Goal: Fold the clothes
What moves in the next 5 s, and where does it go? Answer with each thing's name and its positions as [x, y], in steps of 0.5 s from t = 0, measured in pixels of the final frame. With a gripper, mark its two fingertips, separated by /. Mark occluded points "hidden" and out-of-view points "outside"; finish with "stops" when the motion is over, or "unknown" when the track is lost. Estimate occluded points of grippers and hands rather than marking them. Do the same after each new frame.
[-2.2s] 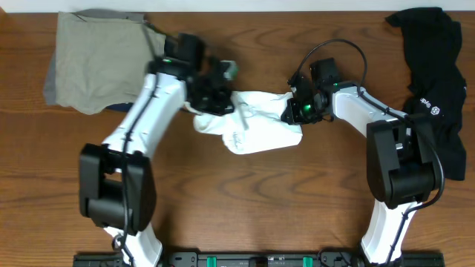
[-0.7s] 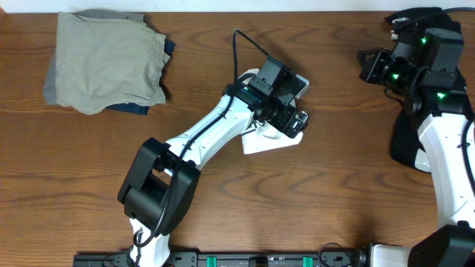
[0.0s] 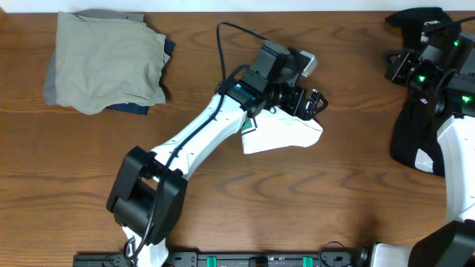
white T-shirt with green print: [277, 113] [277, 113] [277, 113] [277, 113] [260, 117] [242, 121] [241, 121] [241, 119] [236, 118] [225, 118] [168, 66]
robot's left gripper: [299, 86]/[326, 101] [220, 56]/[252, 61] [211, 85]/[243, 93] [210, 95]/[241, 105] [201, 93]/[232, 102] [193, 92]/[226, 98] [234, 104]/[266, 114] [244, 112]/[274, 123] [243, 116]/[261, 124] [232, 118]/[233, 119] [166, 53]/[167, 53]
robot's right gripper: [382, 54]/[383, 54] [306, 75]/[319, 73] [288, 108]/[306, 105] [296, 120]/[309, 119] [277, 132]/[277, 132] [267, 116]/[289, 113] [351, 79]/[378, 89] [358, 80]/[385, 90] stops

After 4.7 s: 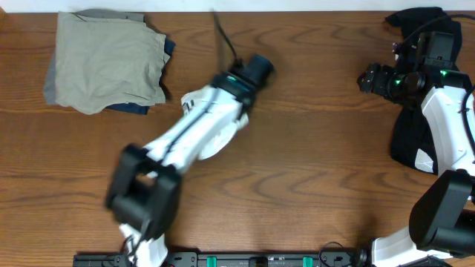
white T-shirt with green print: [215, 119] [145, 39] [86, 39] [82, 47] [88, 47] [89, 47] [94, 49] stops
robot's left gripper: [215, 96]/[217, 96] [141, 29]/[143, 30] [78, 13]/[79, 14] [101, 41]/[102, 44] [127, 50]/[155, 70] [80, 20]/[122, 18] [74, 72]/[107, 61] [80, 77]/[112, 66] [39, 38]/[81, 21] stops
robot's right gripper: [359, 79]/[386, 90] [359, 78]/[386, 89] [353, 79]/[380, 88] [355, 77]/[380, 86] [353, 78]/[379, 87] [353, 78]/[379, 87] [350, 77]/[376, 85] [347, 76]/[379, 85] [362, 41]/[400, 48] [363, 17]/[392, 34] [353, 52]/[392, 48]

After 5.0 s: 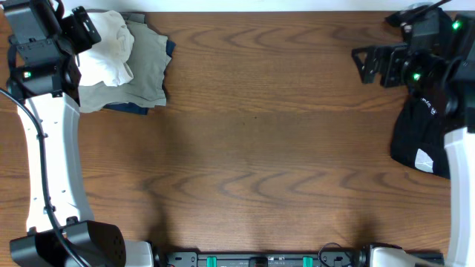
robot's left gripper: [36, 37]/[79, 20] [37, 37]/[80, 20] [37, 37]/[80, 20] [37, 37]/[80, 20] [37, 37]/[80, 20] [43, 49]/[87, 33] [71, 81]/[120, 71] [120, 132]/[164, 135] [129, 144]/[170, 147] [131, 149]/[171, 151] [131, 149]/[171, 151]
robot's right gripper: [351, 54]/[392, 46] [344, 120]/[386, 109] [342, 148]/[383, 143] [348, 149]/[389, 146] stops

